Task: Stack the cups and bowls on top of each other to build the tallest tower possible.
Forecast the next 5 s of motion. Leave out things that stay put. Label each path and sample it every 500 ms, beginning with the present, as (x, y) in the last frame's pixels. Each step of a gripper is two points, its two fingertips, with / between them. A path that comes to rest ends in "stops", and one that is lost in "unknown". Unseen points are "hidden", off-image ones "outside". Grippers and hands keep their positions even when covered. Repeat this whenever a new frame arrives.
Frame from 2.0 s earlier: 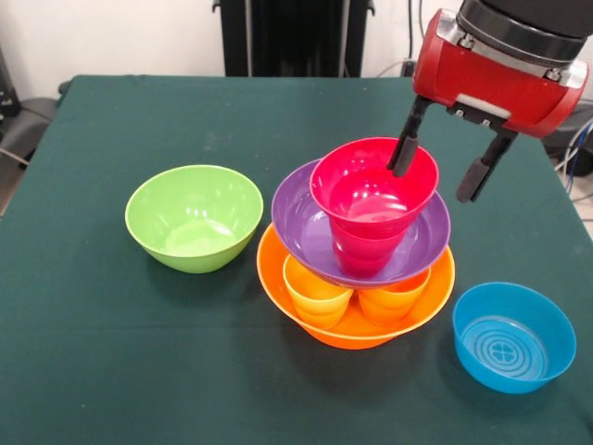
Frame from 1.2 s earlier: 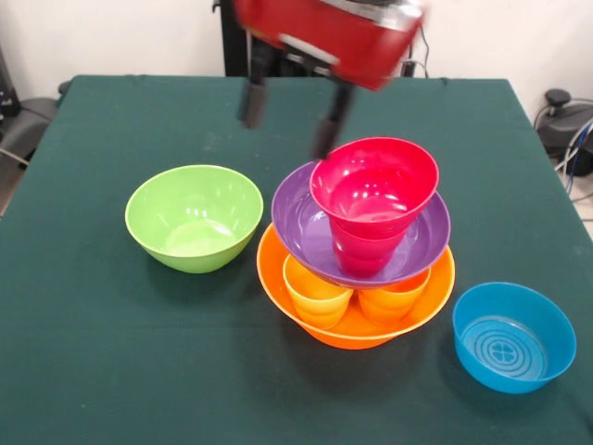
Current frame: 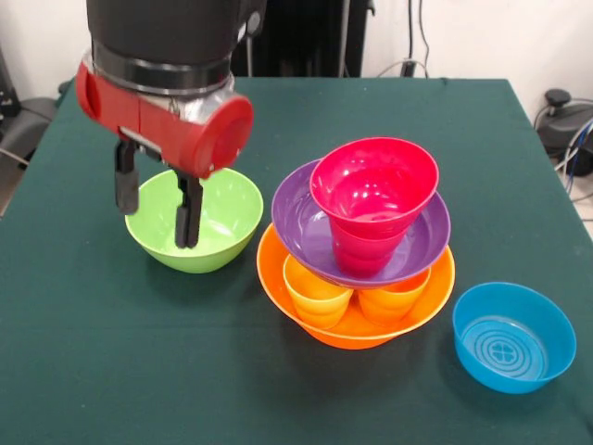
robot gripper: (128, 211)/(186, 245) (164, 225)/(208, 261) (161, 233)/(194, 271) (170, 217)/(196, 252) (179, 205)/(201, 236) (173, 216)/(194, 248) (167, 219)/(184, 253) (164, 221)/(180, 256) (163, 220)/(179, 255) (158, 213)/(172, 249) (152, 207)/(165, 244)

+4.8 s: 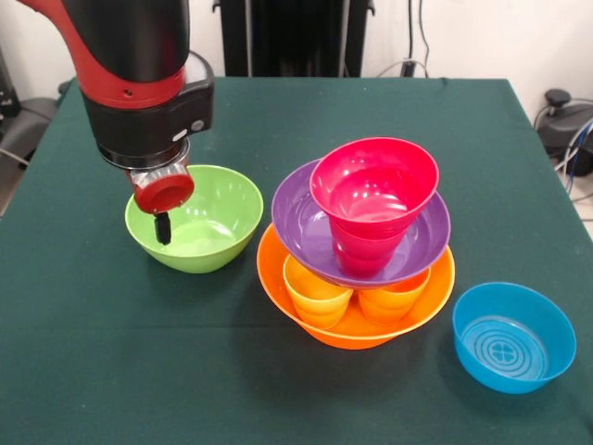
green bowl: (195, 219) (195, 219) (193, 218) (189, 219) (188, 219) (184, 225) (180, 231) stops
robot gripper: (151, 205)/(164, 243) (153, 211)/(167, 248) (155, 218)/(170, 255) (150, 231)/(165, 269) (149, 235)/(163, 273) (151, 234)/(165, 272) (148, 228)/(164, 267) (144, 229)/(161, 268) (136, 245)/(151, 285) (140, 255)/(156, 295) (149, 257)/(165, 295)

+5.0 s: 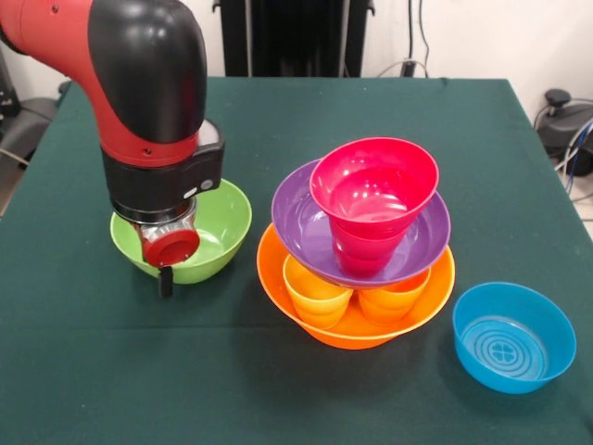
green bowl: (181, 229) (148, 214) (148, 211) (78, 220) (19, 223) (2, 202) (23, 145) (82, 79) (187, 46) (261, 53) (320, 75)
robot gripper: (150, 257)/(166, 295) (160, 261)/(165, 272) (162, 256)/(167, 266) (97, 254)/(106, 264) (36, 250)/(49, 261) (7, 224)/(23, 237) (38, 164)/(61, 180) (121, 100)/(150, 118) (238, 64)/(271, 84) (318, 66)/(353, 88) (377, 95)/(411, 118)

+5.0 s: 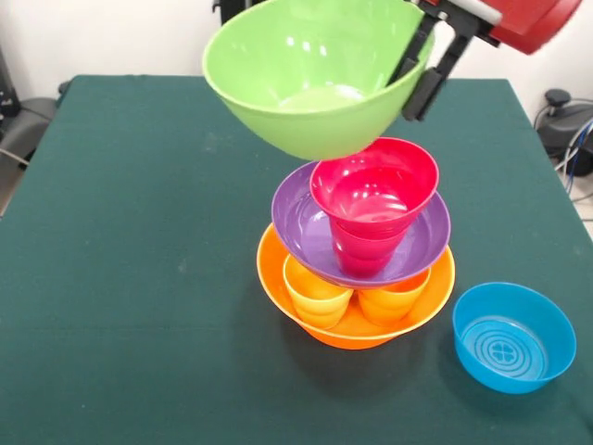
green bowl: (320, 75) (352, 93) (379, 98) (390, 86) (390, 82) (377, 97) (377, 114) (382, 118) (381, 120) (379, 128) (374, 134)
robot gripper: (377, 95)/(411, 118) (410, 122)/(439, 142) (436, 131)/(462, 149) (445, 118)/(470, 137) (442, 114)/(468, 134) (426, 129)/(453, 149) (425, 147)/(452, 166) (430, 150)/(457, 168) (430, 151)/(457, 170) (429, 156)/(456, 176) (424, 163)/(451, 182)

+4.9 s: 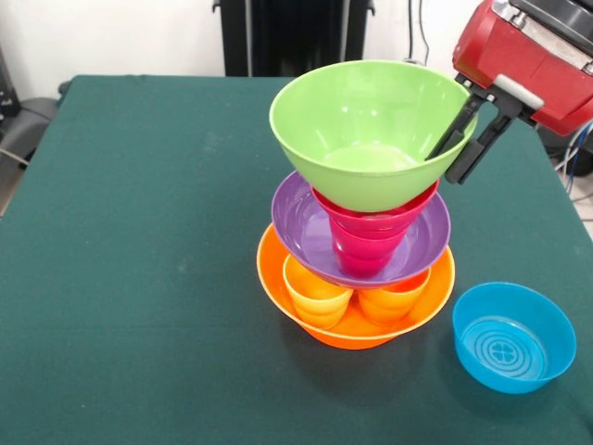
robot gripper: (425, 162)/(452, 182) (421, 165)/(448, 184) (417, 169)/(444, 188) (419, 171)/(445, 191) (420, 172)/(446, 191) (421, 173)/(448, 192) (424, 175)/(450, 195) (413, 174)/(462, 203) (405, 172)/(466, 207) (398, 169)/(461, 206) (399, 157)/(464, 196)

